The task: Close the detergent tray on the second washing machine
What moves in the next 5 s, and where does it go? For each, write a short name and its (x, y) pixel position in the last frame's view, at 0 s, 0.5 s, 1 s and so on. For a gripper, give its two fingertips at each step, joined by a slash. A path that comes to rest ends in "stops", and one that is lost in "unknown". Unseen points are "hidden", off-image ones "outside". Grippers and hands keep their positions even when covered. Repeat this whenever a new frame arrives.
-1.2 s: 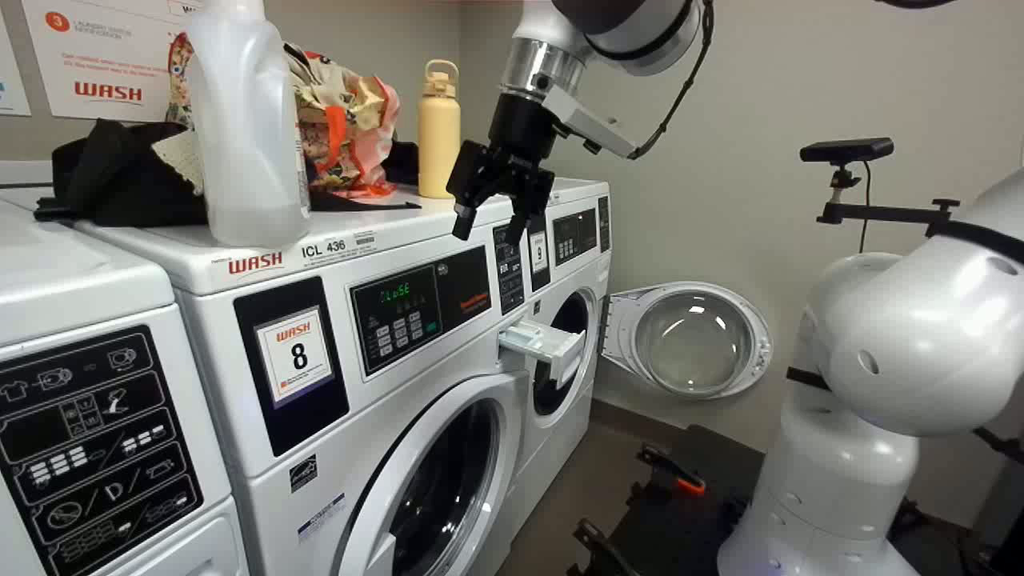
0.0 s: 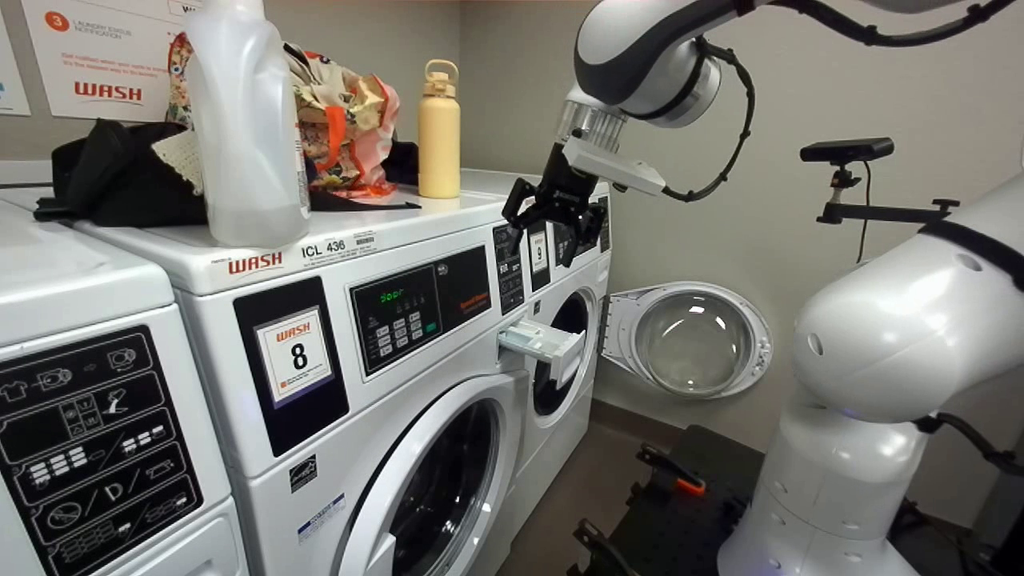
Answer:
gripper: (561, 265)/(513, 253) (583, 280)/(534, 266) (595, 290)/(549, 273) (603, 308)/(559, 292) (610, 326)/(568, 309) (613, 344)/(574, 326) (603, 355)/(566, 335) (596, 350)/(559, 329) (600, 351)/(563, 331) (614, 361)/(578, 342) (613, 373)/(580, 354)

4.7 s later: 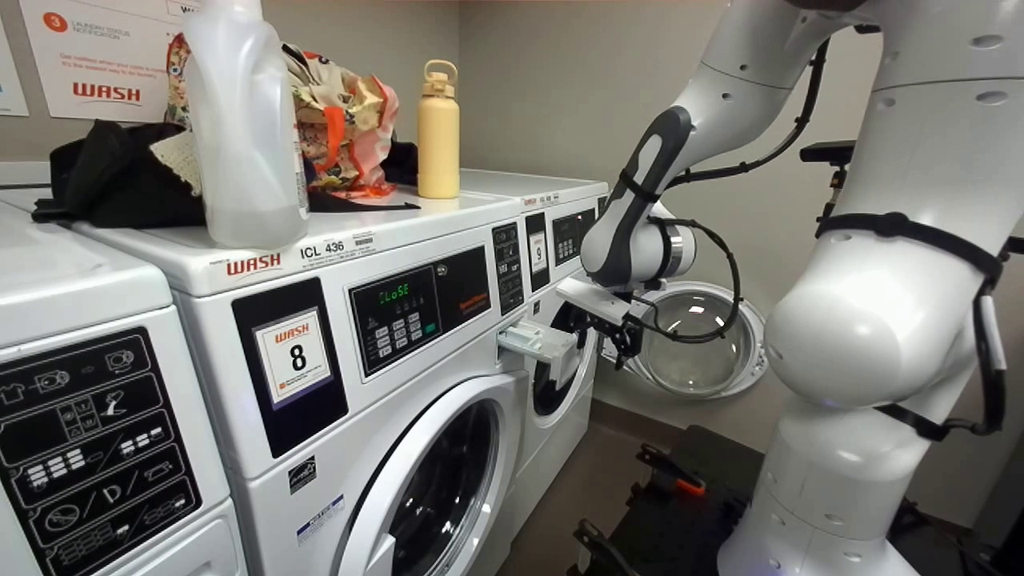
white detergent tray: (539, 347) (538, 347) (538, 347) (536, 346) (526, 344) (506, 338) (493, 334) stops
gripper: (617, 367)/(582, 347) (609, 375)/(577, 357) (607, 378)/(576, 359) (604, 380)/(574, 359) (600, 381)/(571, 357) (564, 362)/(539, 337) (548, 362)/(524, 336) (545, 364)/(522, 339) (562, 367)/(537, 344) (575, 354)/(545, 332) (583, 338)/(548, 318)

